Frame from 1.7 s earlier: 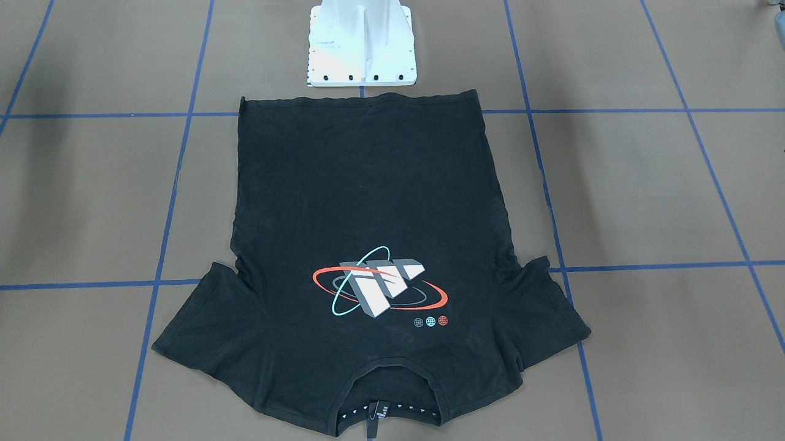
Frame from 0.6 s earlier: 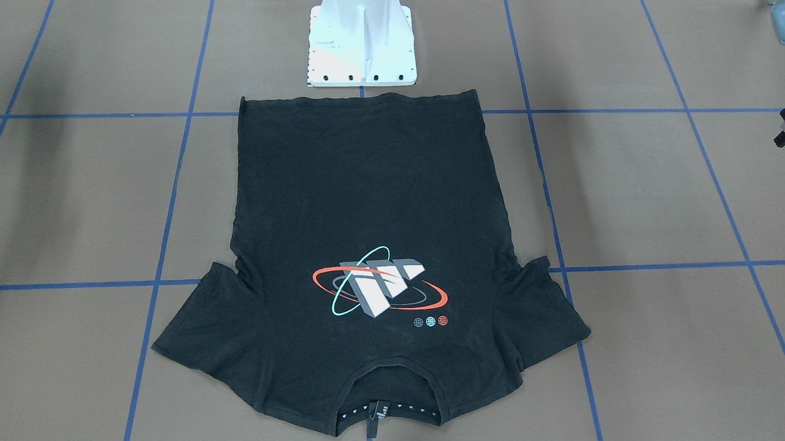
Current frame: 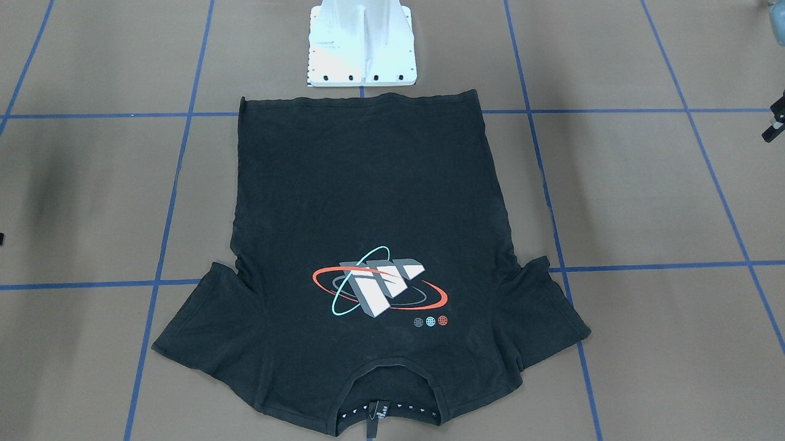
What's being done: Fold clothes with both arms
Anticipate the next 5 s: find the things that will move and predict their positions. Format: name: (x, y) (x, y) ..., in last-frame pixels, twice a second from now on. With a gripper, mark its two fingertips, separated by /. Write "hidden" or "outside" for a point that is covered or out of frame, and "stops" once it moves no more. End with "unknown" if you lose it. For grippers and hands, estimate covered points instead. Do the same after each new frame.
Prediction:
robot's right gripper: (1, 242)/outside (97, 327)/(49, 327) (156, 352)/(118, 349) (175, 351)/(140, 350) (173, 351)/(145, 350) (168, 352)/(153, 352) (170, 346)/(170, 346) (230, 319)/(230, 319) (275, 320)/(274, 320) (295, 323)/(295, 323) (308, 326)/(307, 326)

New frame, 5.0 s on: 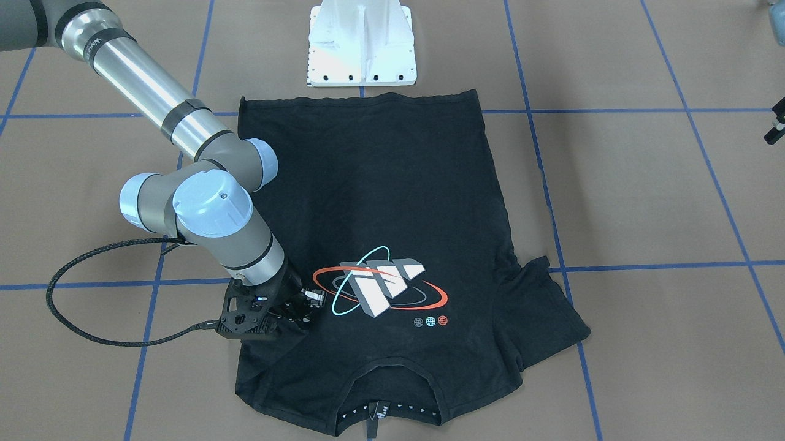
robot's left gripper: outside/(768, 143) outside/(753, 154) (681, 224)/(639, 205) (612, 313)/(568, 297) (640, 341)/(599, 326) (613, 341)/(579, 327) (599, 337)/(576, 328) (596, 336)/(575, 328) (594, 335)/(578, 329) (584, 329)/(584, 329) (587, 279)/(587, 279)
robot's right gripper: (307, 326)/(307, 326) (328, 321)/(298, 321) (299, 290)/(254, 290) (234, 261)/(192, 261) (221, 255)/(179, 256) (214, 254)/(174, 254) stops

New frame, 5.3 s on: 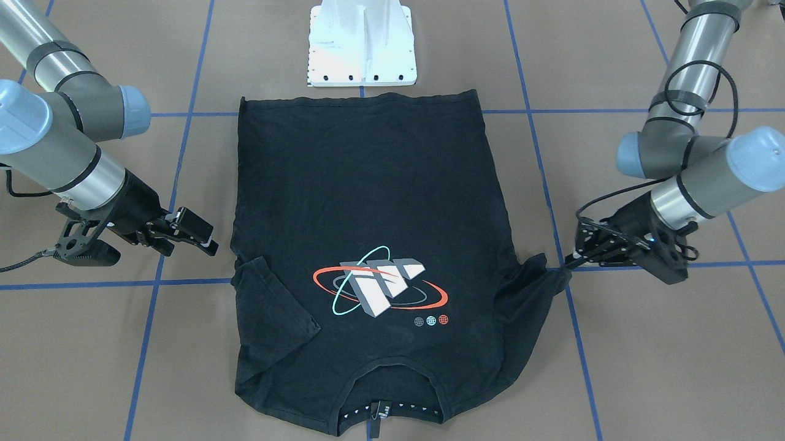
robot's left gripper: (566, 265)/(566, 265) (496, 279)/(496, 279) (457, 318)/(457, 318) (448, 332)/(445, 331) (467, 301)/(430, 287) (493, 258)/(455, 243) (502, 250)/(465, 235) (505, 255)/(466, 239) (507, 252)/(467, 234) stops
robot's right gripper: (215, 252)/(174, 253) (212, 254)/(171, 255) (213, 257)/(172, 256) (215, 257)/(174, 257) (221, 252)/(182, 248) (210, 180)/(178, 170) (230, 129)/(200, 118) (247, 106)/(215, 100) (250, 104)/(220, 98) (261, 104)/(232, 98) (260, 104)/(235, 99)

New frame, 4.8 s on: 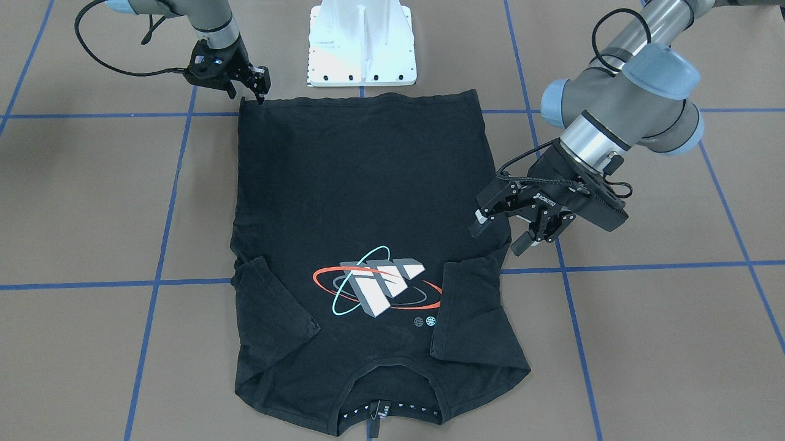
robot's left gripper: (512, 252)/(472, 235) (516, 253)/(477, 236) (519, 254)/(480, 238) (520, 252)/(482, 237) (539, 199)/(504, 190) (514, 137)/(485, 137) (502, 99)/(477, 107) (492, 94)/(467, 104) (486, 90)/(465, 100) (479, 92)/(467, 98) (477, 92)/(466, 97)
robot's right gripper: (261, 103)/(234, 98) (254, 106)/(237, 102) (247, 106)/(241, 105) (245, 103)/(245, 103) (248, 97)/(247, 97) stops

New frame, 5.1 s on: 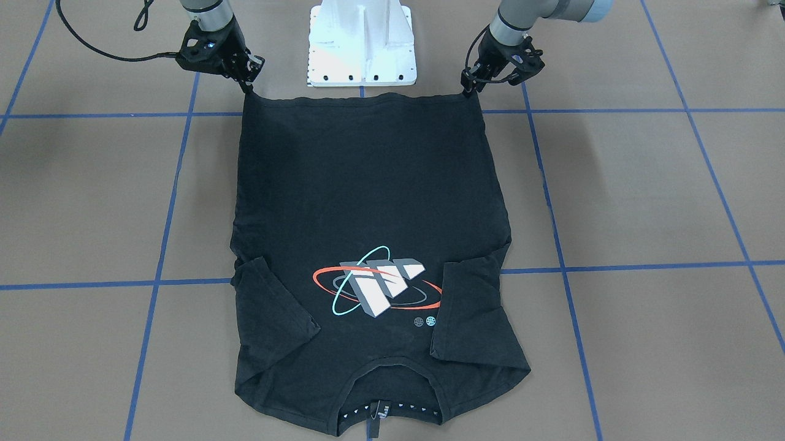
black printed T-shirt: (373, 261) (373, 261) (374, 254) (375, 241) (375, 232) (375, 236) (376, 263) (377, 282) (378, 288) (380, 294) (382, 300)
robot's left gripper: (476, 92)/(465, 97) (472, 94)/(468, 96) (474, 83)/(473, 83) (483, 59)/(483, 59) (481, 52)/(481, 52) (480, 92)/(480, 92) (512, 166)/(512, 166) (530, 218)/(530, 218) (537, 254)/(537, 254) (540, 288)/(540, 288) (548, 313)/(548, 313)
robot's right gripper: (249, 92)/(249, 92) (249, 92)/(249, 92) (252, 85)/(251, 85) (248, 61)/(248, 61) (245, 54)/(244, 54) (244, 79)/(243, 79) (229, 131)/(229, 131) (194, 174)/(193, 174) (194, 223)/(193, 223) (202, 272)/(202, 272) (209, 299)/(209, 299)

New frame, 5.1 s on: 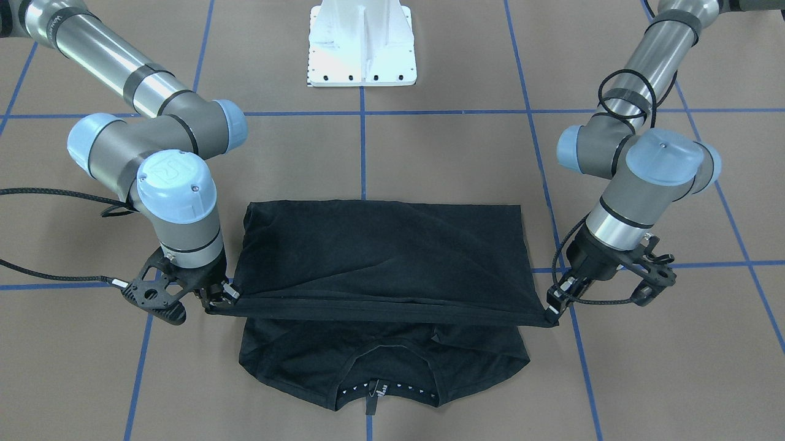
robot's left gripper: (549, 318)/(549, 318) (550, 334)/(550, 334) (566, 344)/(558, 351) (580, 340)/(559, 360) (581, 341)/(560, 361) (584, 344)/(563, 364) stops
robot's right gripper: (211, 305)/(211, 305) (217, 320)/(216, 320) (232, 332)/(217, 324) (255, 295)/(218, 274) (245, 250)/(220, 228) (253, 224)/(232, 204) (265, 217)/(246, 200) (266, 219)/(250, 205) (263, 225)/(253, 216) (256, 217)/(256, 217) (251, 211)/(251, 210)

